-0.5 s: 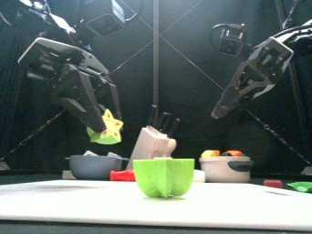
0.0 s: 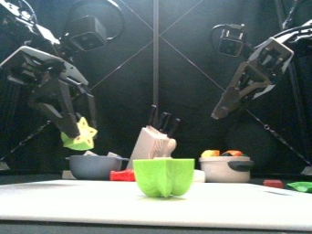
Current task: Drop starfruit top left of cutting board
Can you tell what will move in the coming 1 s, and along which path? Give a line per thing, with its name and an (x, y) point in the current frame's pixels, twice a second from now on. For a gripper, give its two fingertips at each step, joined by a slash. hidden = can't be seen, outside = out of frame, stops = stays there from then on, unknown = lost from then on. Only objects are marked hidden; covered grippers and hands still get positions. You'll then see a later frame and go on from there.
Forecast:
green and yellow starfruit half: (80, 135) (33, 152) (43, 160)
left gripper: (75, 137)/(95, 134) (28, 153)/(47, 151) (41, 164)/(54, 160)

